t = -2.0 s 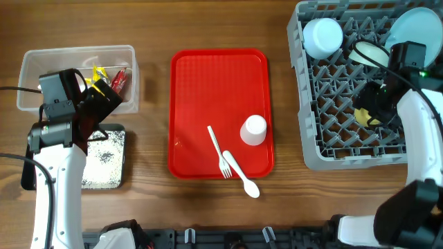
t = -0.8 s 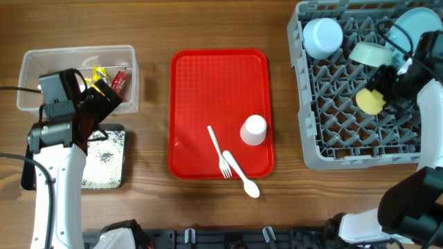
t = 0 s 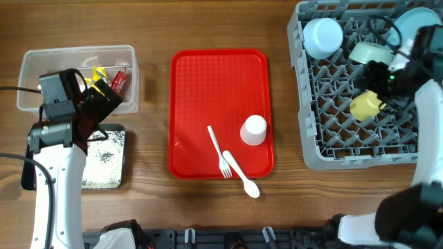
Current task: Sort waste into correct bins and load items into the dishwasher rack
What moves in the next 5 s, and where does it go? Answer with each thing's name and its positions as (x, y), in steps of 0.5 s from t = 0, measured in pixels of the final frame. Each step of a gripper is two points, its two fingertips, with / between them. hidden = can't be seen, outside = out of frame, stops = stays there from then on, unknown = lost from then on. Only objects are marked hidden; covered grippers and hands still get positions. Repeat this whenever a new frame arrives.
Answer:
pale pink cup: (253, 130) (253, 130) (253, 130) (253, 130) (255, 131) (256, 131) (258, 132) hidden (355, 116) (349, 114) (352, 119)
robot's right gripper: (351, 80)/(377, 93) (263, 90)/(293, 88) (245, 115)/(273, 110) (242, 123)/(270, 117) (240, 127)/(266, 121) (243, 129)/(265, 125) (249, 128)/(272, 124) (294, 124)/(323, 124) (347, 110)/(375, 118) (341, 107)/(367, 114) (342, 110)/(367, 117)

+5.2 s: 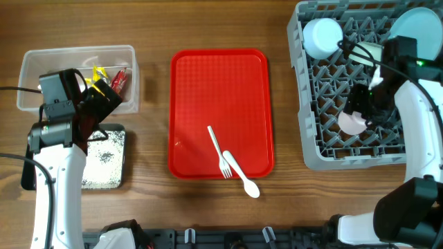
white plastic spoon: (242, 174) (242, 174) (242, 174) (242, 174) (242, 174) (242, 174) (242, 174) (243, 171) (245, 169) (245, 169) (248, 164)
robot's right gripper: (347, 112)/(371, 120) (337, 109)/(371, 122) (332, 106)/(366, 119) (260, 121)/(294, 115) (230, 163)/(256, 154) (233, 170)/(254, 163) (236, 174)/(247, 170) (238, 171)/(243, 169) (244, 148)/(248, 147) (242, 159)/(250, 156) (237, 166)/(246, 164)

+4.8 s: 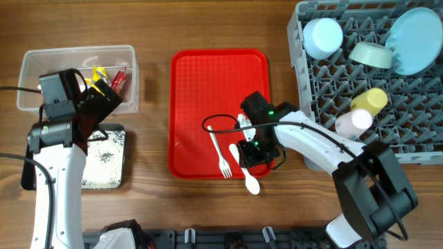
white plastic spoon: (245, 169) (253, 155) (260, 141) (268, 127) (316, 115) (321, 121) (320, 129) stops
robot's right gripper: (241, 166)/(249, 164) (235, 170)/(243, 168) (235, 167)/(235, 167) (267, 121)/(268, 121) (319, 107)/(320, 107) (320, 110)/(327, 110) (309, 110)/(325, 111) (236, 120)/(252, 113) (211, 154)/(227, 146) (216, 157)/(226, 151) (222, 153)/(223, 153)

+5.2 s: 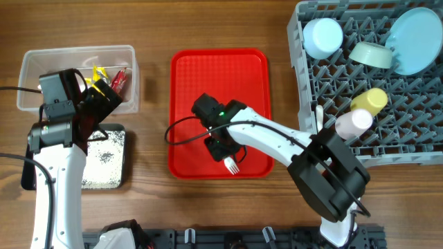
white plastic fork: (221, 150) (224, 151) (229, 146) (241, 128) (288, 102) (323, 106) (322, 119) (320, 126) stops
robot's right gripper: (223, 152)/(224, 152) (221, 158)/(228, 153) (228, 155)/(230, 154) (238, 143)/(240, 143) (296, 98)/(299, 98) (325, 104)/(328, 104) (315, 109)/(337, 111) (314, 110)/(339, 113) (321, 116)/(361, 121) (339, 101)/(384, 106) (333, 118)/(375, 119)

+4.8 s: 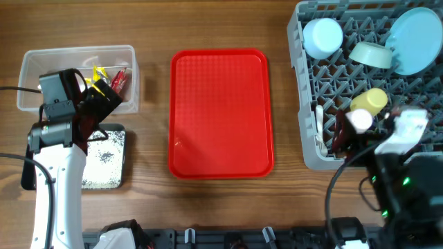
robot's left gripper: (84, 117)/(111, 92) (84, 117)/(111, 92) (84, 117)/(111, 92) (84, 117)/(111, 92) (84, 118)/(112, 93) (83, 128)/(112, 108) (105, 132)/(139, 126) (111, 134)/(145, 130) stops
robot's right gripper: (339, 111)/(385, 112) (321, 123)/(360, 122) (309, 129)/(345, 125) stops

